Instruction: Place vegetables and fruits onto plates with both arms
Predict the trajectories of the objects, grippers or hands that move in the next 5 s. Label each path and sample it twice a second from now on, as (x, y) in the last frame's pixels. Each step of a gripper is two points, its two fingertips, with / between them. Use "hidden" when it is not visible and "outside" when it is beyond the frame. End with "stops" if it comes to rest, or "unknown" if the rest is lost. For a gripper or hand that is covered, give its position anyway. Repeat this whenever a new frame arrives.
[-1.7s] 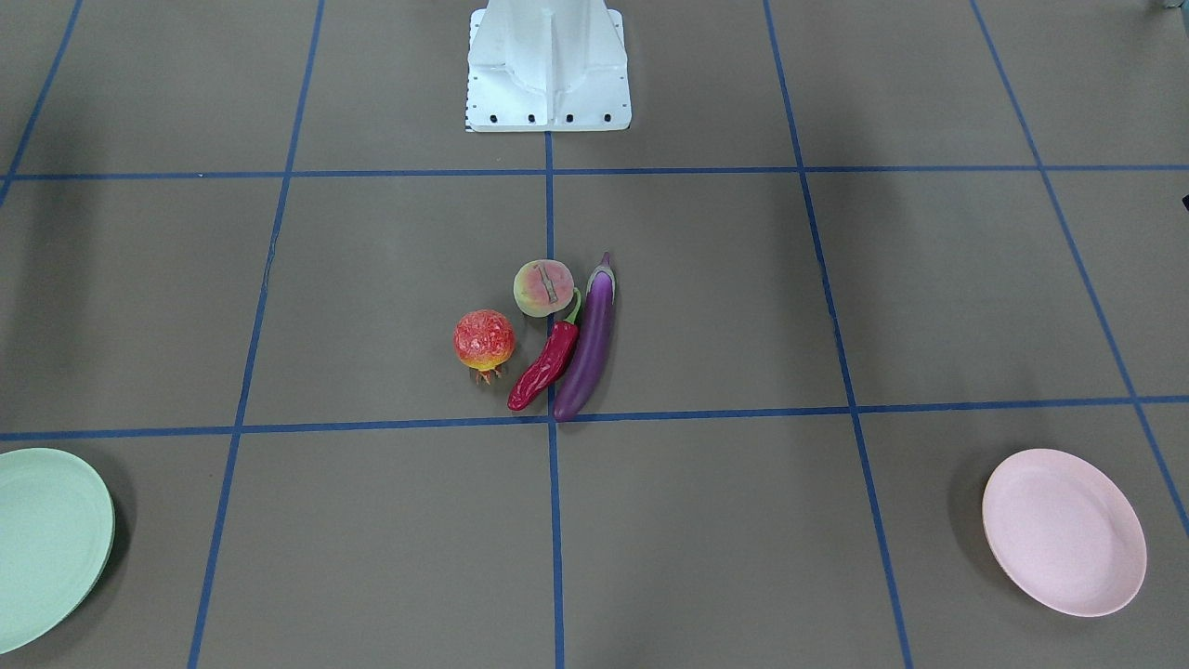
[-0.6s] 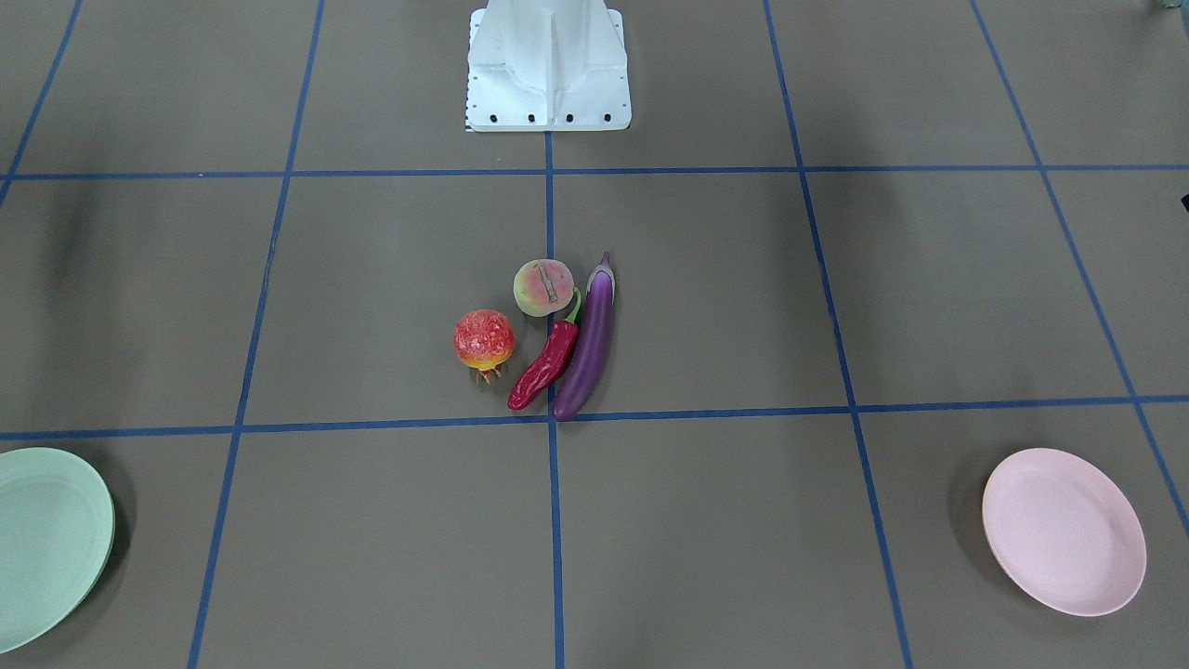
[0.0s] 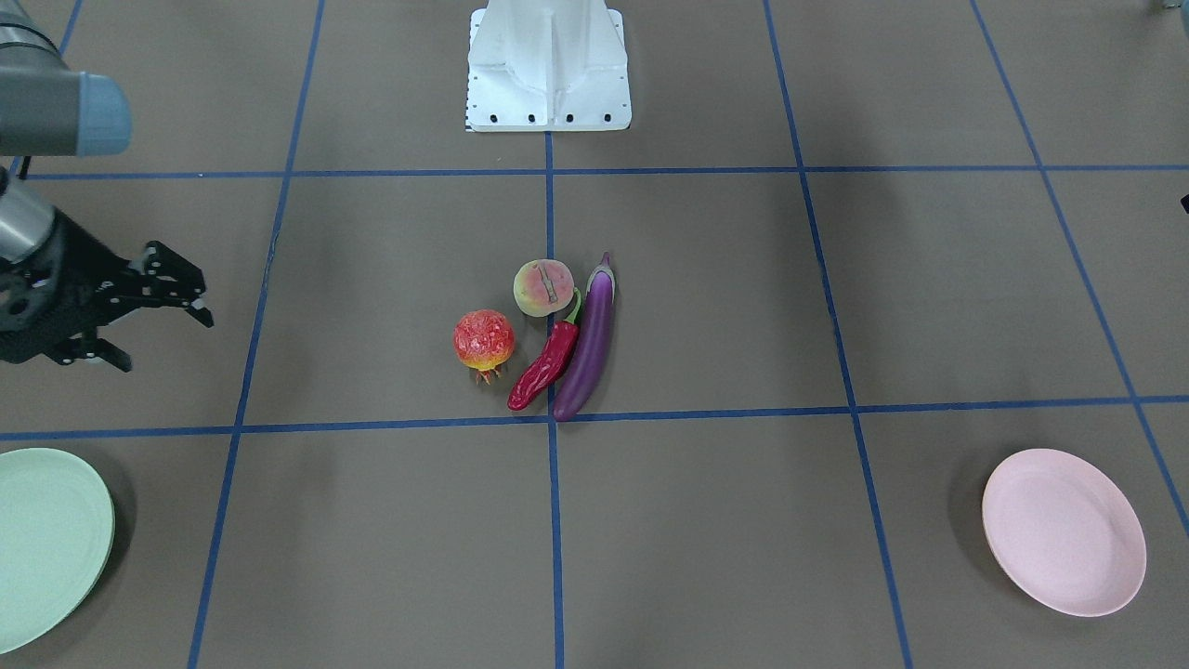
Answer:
red pomegranate: (483, 342) (483, 342) (484, 342) (485, 342) (487, 342) (482, 346) (421, 371) (359, 396) (151, 450) (67, 469) (47, 477)
robot's right gripper: (203, 323)/(127, 363) (406, 322)/(336, 348) (491, 326)/(422, 344) (516, 332)/(449, 348) (524, 335)/(459, 351) (518, 335)/(455, 350) (515, 335)/(459, 349) (418, 372)/(355, 394) (194, 426)/(124, 457) (62, 447)/outside (73, 451)/outside

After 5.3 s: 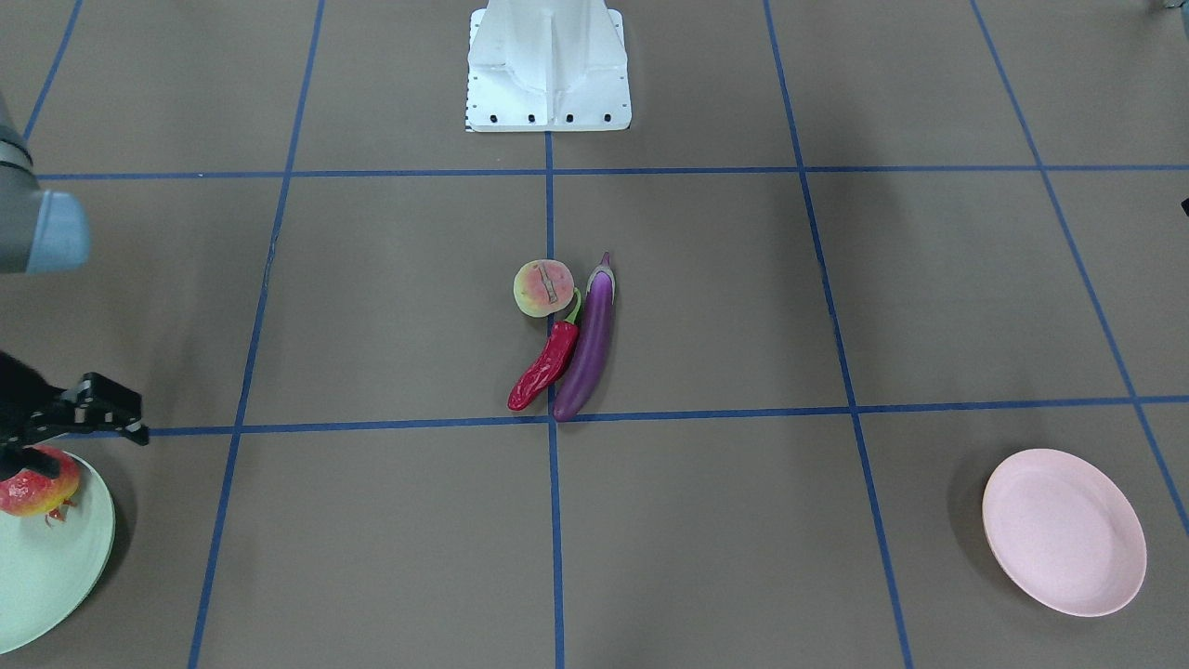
pink-green peach: (542, 288) (542, 288) (542, 288) (542, 288) (542, 288) (542, 288) (542, 288) (511, 307) (370, 392) (241, 466) (134, 518)
robot's right gripper: (147, 438)/(65, 469) (407, 347)/(334, 366) (541, 286)/(472, 299) (564, 276)/(499, 286) (572, 268)/(509, 279) (577, 279)/(516, 291) (574, 284)/(518, 295) (566, 287)/(510, 298) (456, 361)/(391, 375) (240, 476)/(166, 501) (95, 537)/(17, 560)

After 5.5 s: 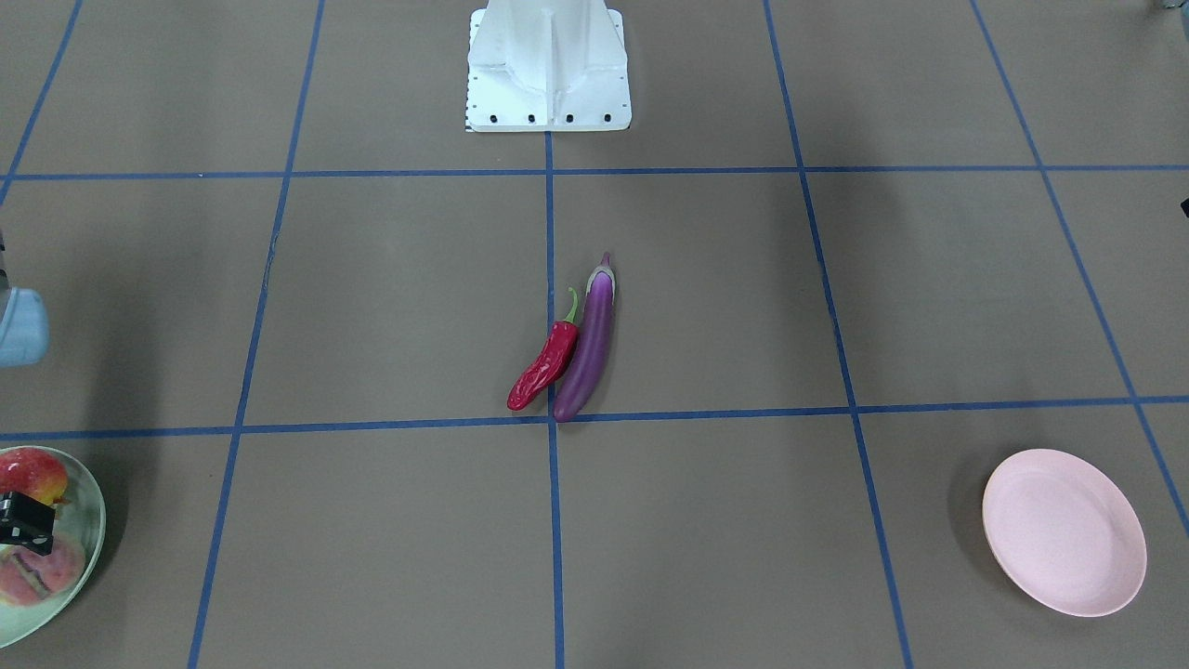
robot's left gripper: outside/(1184, 213) outside/(1183, 213) outside/(1186, 222) outside/(1177, 249) (1078, 316)/(1007, 288) (847, 327)/(779, 310) (679, 297)/(616, 288) (623, 295)/(567, 288) (619, 299)/(574, 294) stops
robot's right gripper: (44, 547)/outside outside outside outside stops

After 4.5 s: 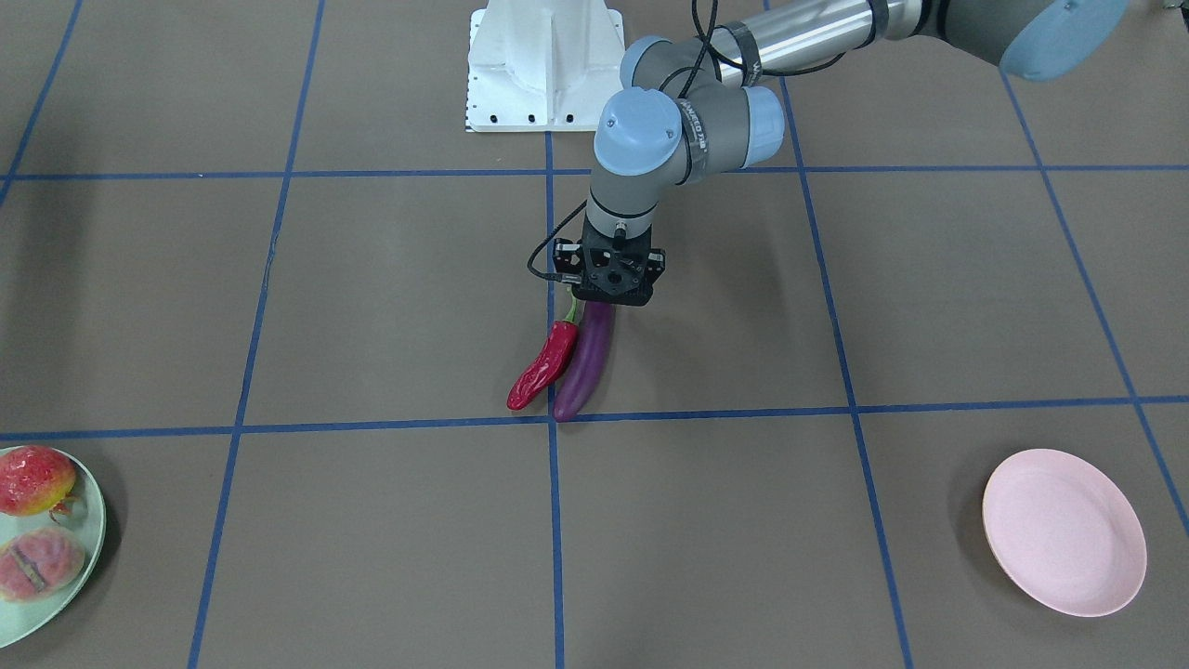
purple eggplant: (589, 344) (602, 354) (616, 365) (630, 375) (817, 444) (1008, 514) (1127, 559) (1113, 557) (1100, 554) stops
robot's left gripper: (617, 299)/(577, 294) (616, 300)/(579, 296) (608, 293)/(582, 290) (645, 312)/(620, 310) (845, 406)/(817, 403) (1087, 481)/(1057, 475) (1141, 489)/(1105, 483) (1141, 487)/(1059, 472) (951, 437)/(877, 429) (685, 379)/(614, 377) (579, 346)/(513, 346)

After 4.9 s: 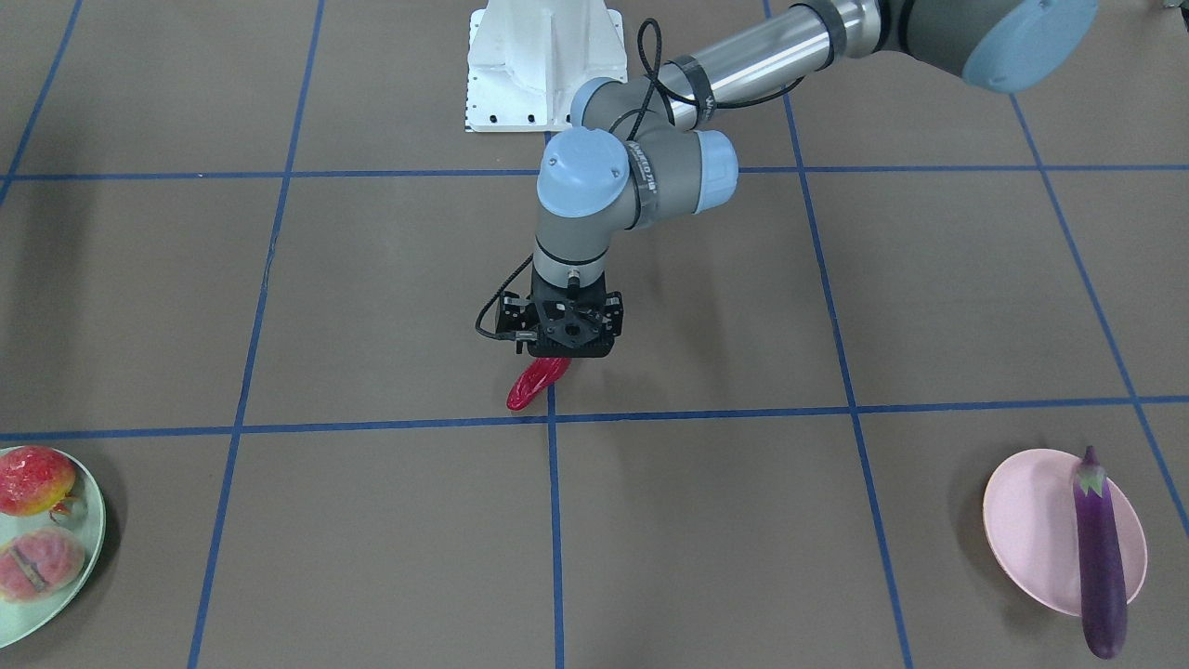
red chili pepper: (546, 361) (545, 362) (543, 364) (639, 407) (768, 466) (970, 515) (1059, 522) (1047, 520) stops
robot's left gripper: (588, 353)/(521, 352) (569, 341)/(516, 341) (568, 343)/(526, 343) (555, 344)/(528, 343) (696, 416)/(666, 415) (989, 490)/(955, 483) (1118, 492)/(1069, 481) (1155, 474)/(1070, 455) outside/(1176, 348) outside outside

